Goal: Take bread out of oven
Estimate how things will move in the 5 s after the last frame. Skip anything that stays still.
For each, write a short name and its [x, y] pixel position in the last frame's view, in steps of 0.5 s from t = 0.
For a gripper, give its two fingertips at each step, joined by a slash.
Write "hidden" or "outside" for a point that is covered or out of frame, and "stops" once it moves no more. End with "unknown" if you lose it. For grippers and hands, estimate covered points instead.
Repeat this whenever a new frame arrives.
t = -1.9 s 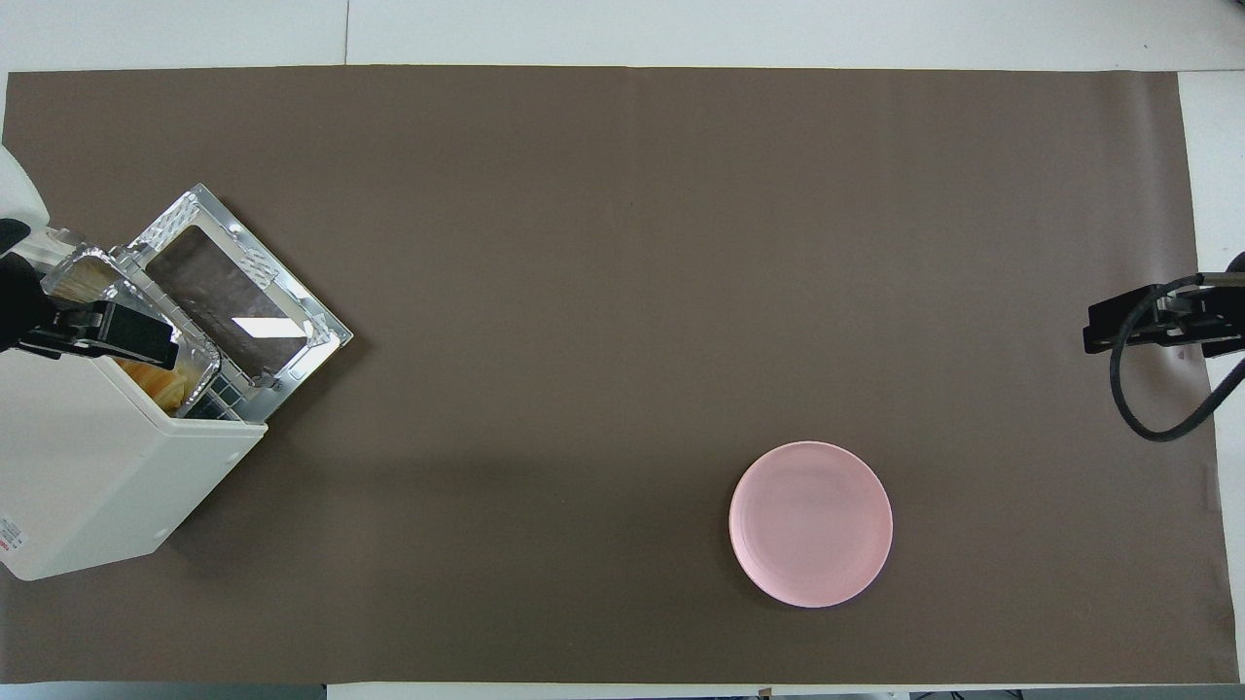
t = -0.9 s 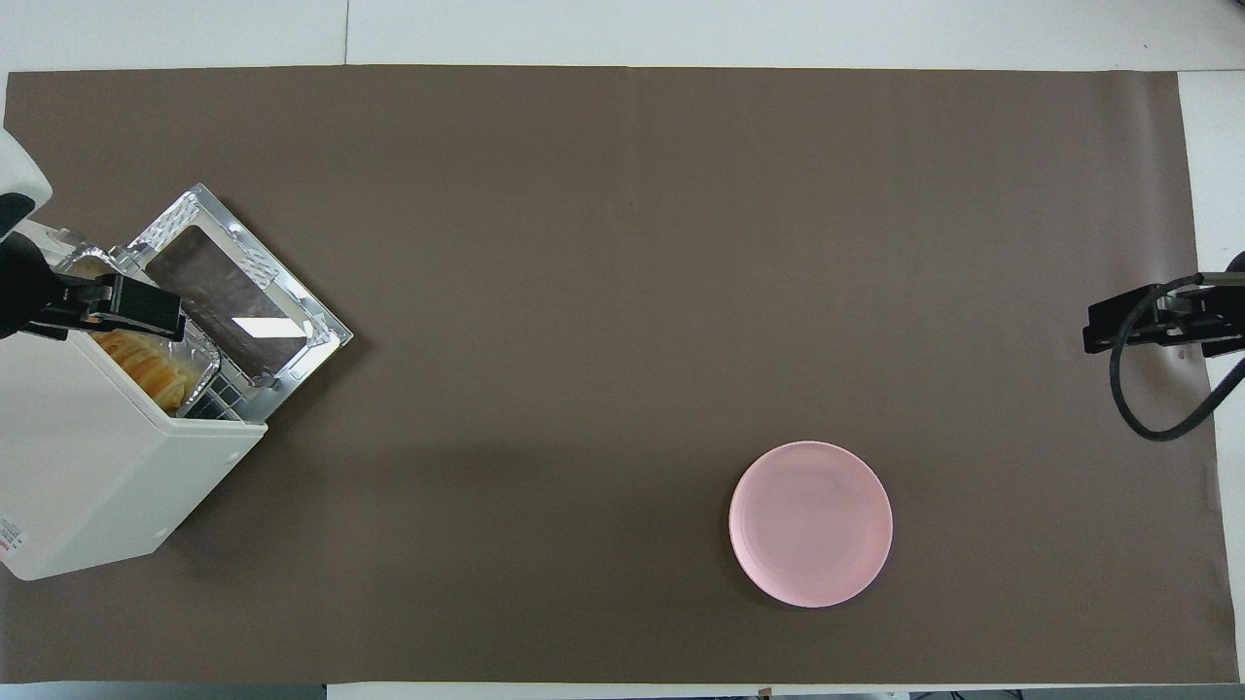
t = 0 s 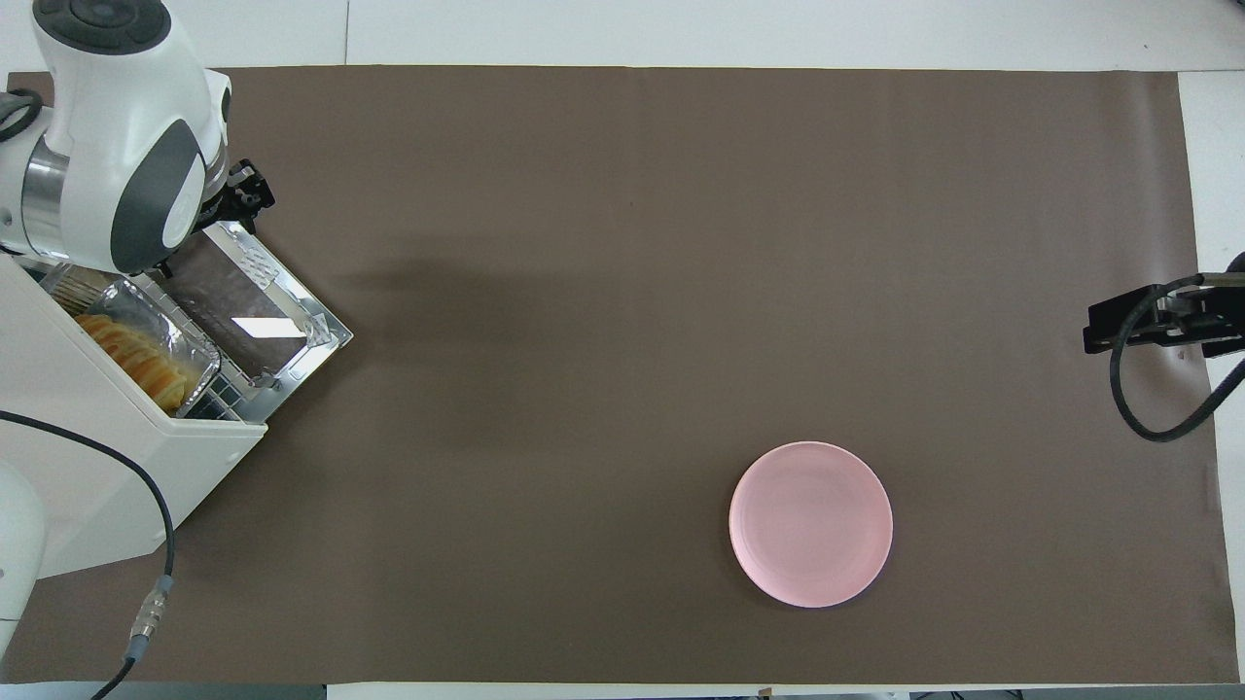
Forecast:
aluminium foil tray: [132, 334] [132, 334] [132, 334] [183, 312] [303, 254] [503, 284] [640, 335] [640, 346] stops
golden bread roll: [136, 360] [136, 360] [136, 360] [181, 326] [302, 261] [498, 282] [628, 327] [626, 339] stops
robot's left gripper: [238, 223]/[161, 264] [205, 269]/[134, 316] [211, 284]/[152, 330] [222, 261]/[213, 266] [368, 207]/[367, 208] [566, 258]/[564, 258] [671, 339]/[670, 339] [693, 342]/[656, 341] [491, 272]/[402, 278] [244, 354]/[131, 364] [220, 382]/[111, 384]

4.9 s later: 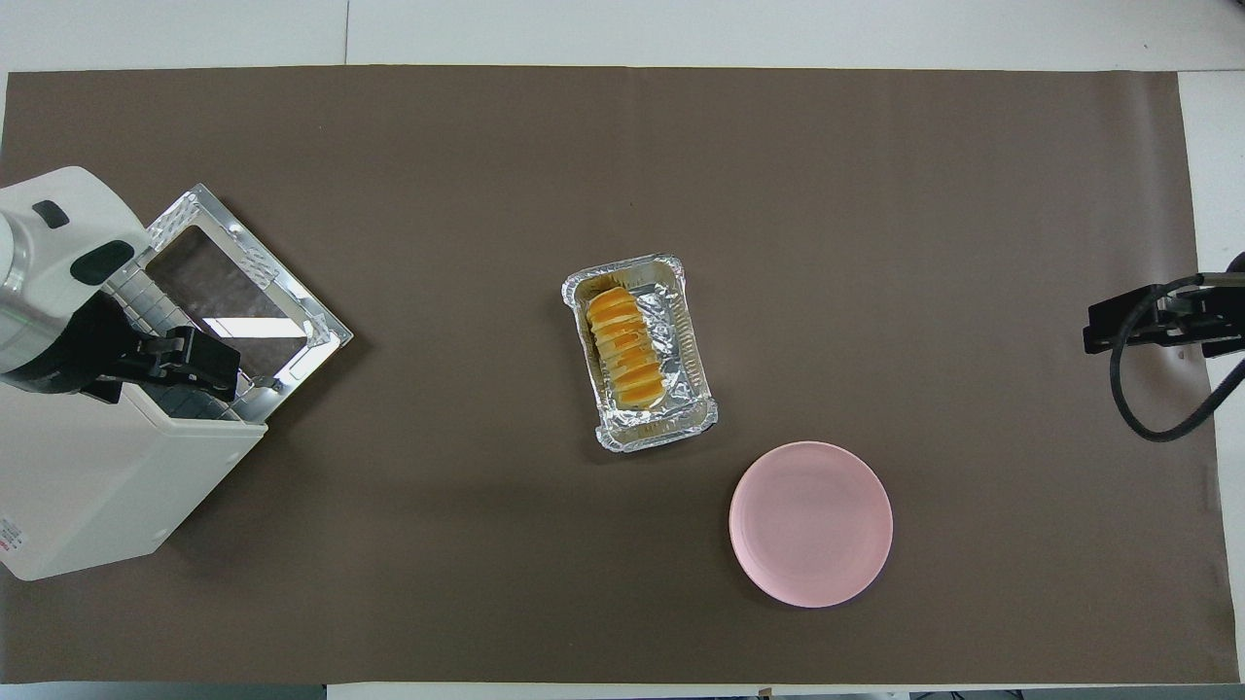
aluminium foil tray: [640, 352] [640, 352] [640, 352] [640, 352] [640, 352] [640, 352] [668, 335] [749, 305] [825, 291] [833, 307] [835, 309]
golden bread roll: [624, 346] [624, 346] [624, 346] [624, 346] [624, 346] [624, 346] [654, 330] [734, 301] [807, 288] [811, 301] [811, 301]
robot's left gripper: [223, 385]/[114, 388] [209, 372]/[103, 371] [205, 370]/[98, 367] [204, 370]/[97, 367] [193, 369]/[85, 367] stops
robot's right gripper: [1203, 344]/[1092, 340] [1232, 345]/[1121, 340] [1102, 313]/[1004, 330] [845, 282]/[768, 305] [742, 316]/[676, 328] [708, 343]/[668, 348] [689, 346]/[688, 346] [826, 286]/[825, 286] [874, 291]/[873, 291] [891, 306]/[877, 305] [925, 278]/[858, 282]

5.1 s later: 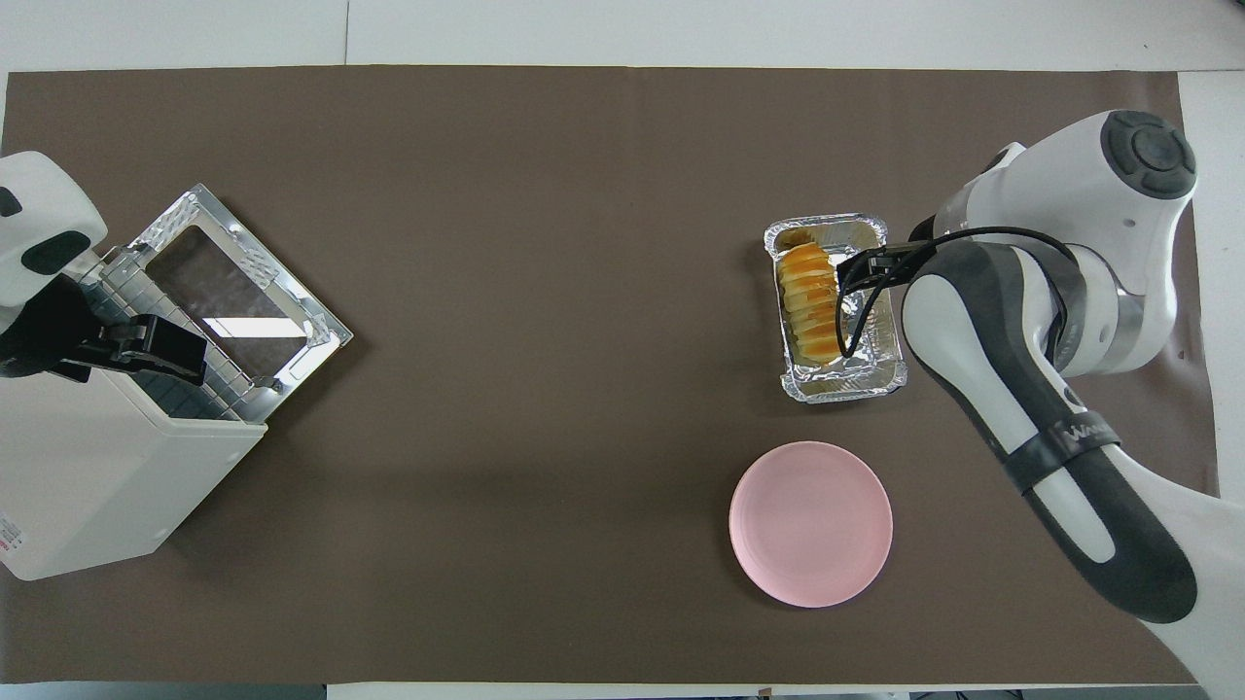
golden bread roll: [811, 301] [811, 301] [809, 302] [823, 314] [862, 392] [854, 481] [825, 519] [812, 519] stops
robot's right gripper: [911, 282]/[842, 286] [860, 303]/[798, 307] [825, 320]/[797, 322] [833, 319]/[826, 320] [878, 385]/[872, 385] [865, 517]/[859, 518] [833, 537]/[827, 538] [819, 537]/[809, 538] [849, 509]/[783, 514] [1009, 413]/[921, 429] [1167, 378]/[1064, 389]

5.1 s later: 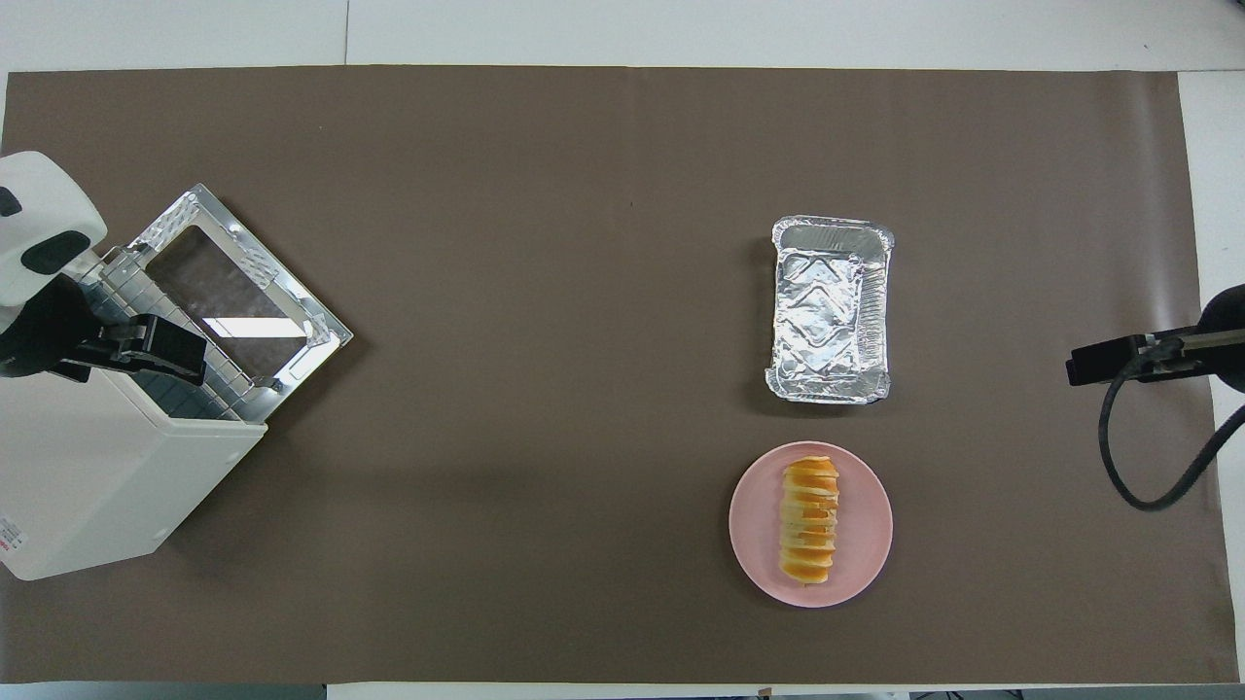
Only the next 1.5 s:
robot's right gripper: [1179, 365]/[1075, 375] [1181, 335]/[1076, 335] stops

